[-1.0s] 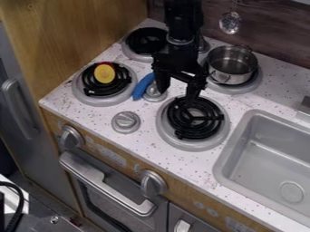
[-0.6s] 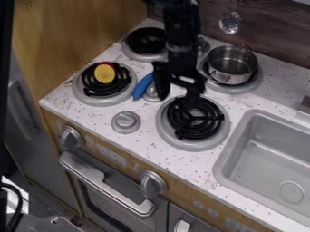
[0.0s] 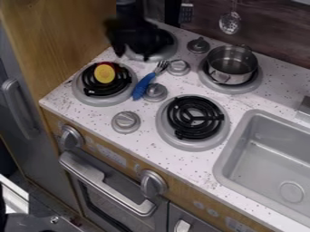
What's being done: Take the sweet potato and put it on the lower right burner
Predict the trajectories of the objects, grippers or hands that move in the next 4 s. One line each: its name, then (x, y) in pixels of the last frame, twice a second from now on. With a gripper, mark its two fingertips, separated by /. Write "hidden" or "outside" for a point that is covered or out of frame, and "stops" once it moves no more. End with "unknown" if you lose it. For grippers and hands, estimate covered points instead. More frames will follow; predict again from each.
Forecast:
red and yellow toy sweet potato: (105, 73) (105, 73) (105, 73) (105, 72) (118, 74) (149, 79) (186, 103) (197, 110) (198, 111)
black robot gripper: (120, 57)/(146, 61) (99, 54)/(127, 58) (92, 66)/(120, 71) (92, 75)/(120, 79) (105, 78)/(131, 82) (136, 82)/(161, 89) (172, 105)/(198, 115) (183, 112)/(212, 123) (181, 112)/(216, 125)

